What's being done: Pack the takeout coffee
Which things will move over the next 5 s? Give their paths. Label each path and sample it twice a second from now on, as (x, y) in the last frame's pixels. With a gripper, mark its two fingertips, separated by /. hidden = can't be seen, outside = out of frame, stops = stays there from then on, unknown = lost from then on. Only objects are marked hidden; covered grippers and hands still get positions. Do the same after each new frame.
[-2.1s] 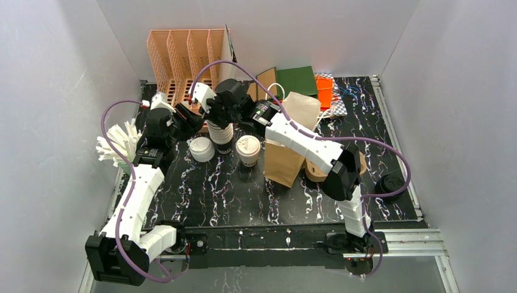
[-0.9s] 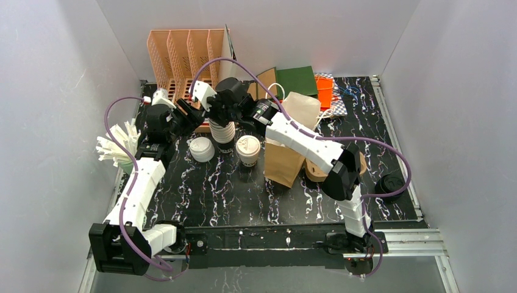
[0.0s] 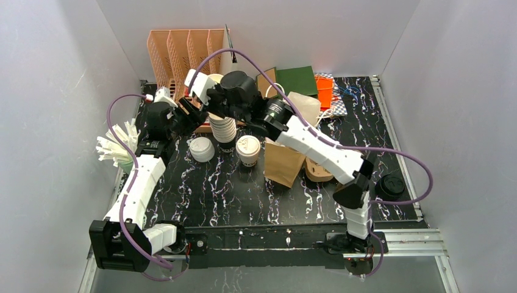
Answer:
green paper cup: (218, 91) (232, 135) (244, 175) (238, 177) (234, 179) stops
robot's left gripper: (196, 120)/(207, 113) (191, 120)/(204, 112) (174, 125)/(190, 116) (170, 143)/(187, 133) (173, 149)/(187, 139) (179, 152)/(188, 144) (186, 157)/(192, 151) (188, 150)/(193, 144) stops
robot's right gripper: (205, 98)/(205, 98) (215, 128)/(215, 128) (237, 173)/(237, 173) (227, 179)/(227, 179) (222, 184)/(224, 180) (224, 180)/(227, 174) (226, 177)/(229, 172) stops

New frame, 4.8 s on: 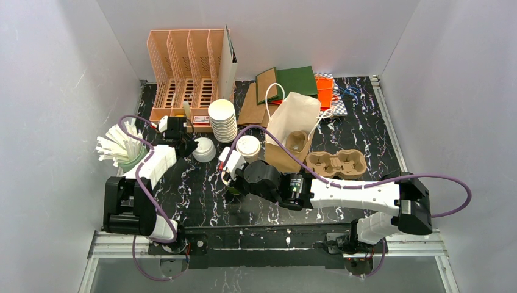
robot's right gripper: (227, 177)/(230, 171) (227, 176)/(230, 171) (227, 176)/(230, 171) (227, 176)/(230, 171) (227, 176)/(231, 171) (229, 175)/(232, 169) (230, 175)/(233, 170) (213, 172)/(213, 172) (209, 157)/(209, 157) (206, 152)/(206, 152) (206, 149)/(206, 149)

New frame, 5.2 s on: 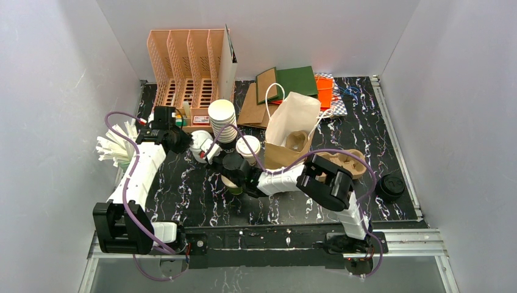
white cup lid: (200, 139) (199, 139) (197, 139) (216, 151) (232, 164) (235, 170) stops
second white cup lid: (201, 143) (211, 165) (214, 170) stops
robot's left gripper: (189, 145)/(191, 143) (188, 145)/(190, 143) (184, 144)/(186, 141) (197, 152)/(200, 151) (224, 164)/(227, 164) (222, 168)/(226, 167) (221, 169)/(225, 168) (222, 169)/(226, 169) (221, 170)/(226, 170) (220, 171)/(228, 170) (206, 162)/(214, 159)
robot's right gripper: (207, 151)/(207, 151) (207, 148)/(207, 148) (208, 143)/(208, 143) (229, 159)/(229, 159) (242, 160)/(242, 160) (243, 166)/(243, 166) (241, 171)/(241, 171) (242, 174)/(242, 174) (242, 175)/(242, 175) (242, 175)/(242, 175) (232, 179)/(247, 162)

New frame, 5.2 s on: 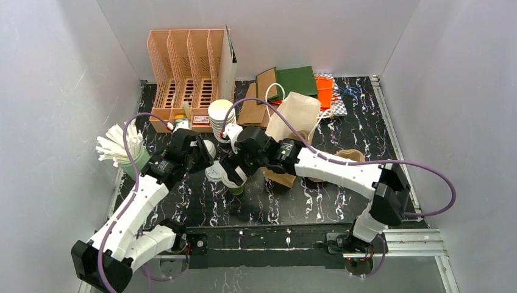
robot's left gripper: (203, 163)/(212, 159) (205, 170)/(216, 165) (209, 176)/(219, 171) (209, 175)/(219, 170) (208, 176)/(218, 171) (205, 172)/(216, 167) (198, 172)/(210, 167) (193, 174)/(205, 168) (193, 174)/(205, 168) (197, 173)/(209, 168) (209, 176)/(220, 171)

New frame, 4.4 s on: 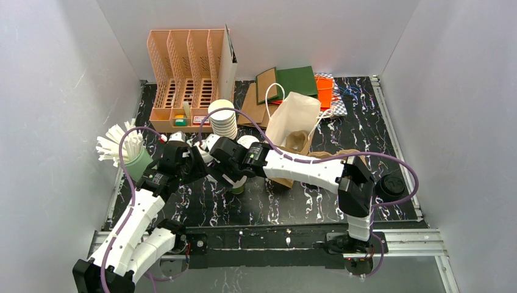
robot's left gripper: (195, 174)/(207, 168) (207, 175)/(218, 170) (213, 177)/(222, 173) (214, 176)/(223, 172) (214, 177)/(223, 173) (214, 177)/(223, 173) (211, 173)/(221, 169) (210, 170)/(221, 167) (215, 165)/(228, 163) (222, 158)/(244, 166) (227, 162)/(246, 173)
robot's right gripper: (226, 182)/(239, 164) (227, 180)/(241, 164) (228, 179)/(241, 163) (228, 178)/(241, 164) (228, 180)/(241, 165) (228, 180)/(242, 165) (229, 182)/(245, 164) (233, 177)/(246, 163) (245, 170)/(253, 166) (257, 172)/(262, 170) (263, 165)/(267, 165)

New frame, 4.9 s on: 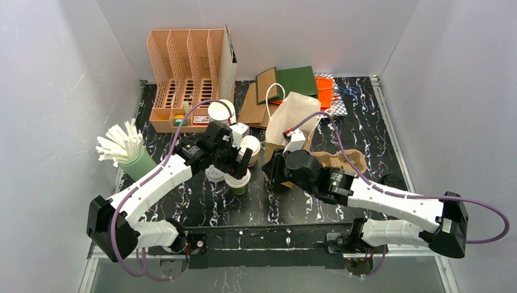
robot's right gripper: (262, 166)/(267, 165) (263, 164)/(268, 164) (262, 164)/(268, 164) (262, 165)/(268, 164) (262, 165)/(268, 164) (261, 166)/(267, 165) (261, 167)/(267, 165) (259, 169)/(265, 168) (250, 173)/(255, 173) stops

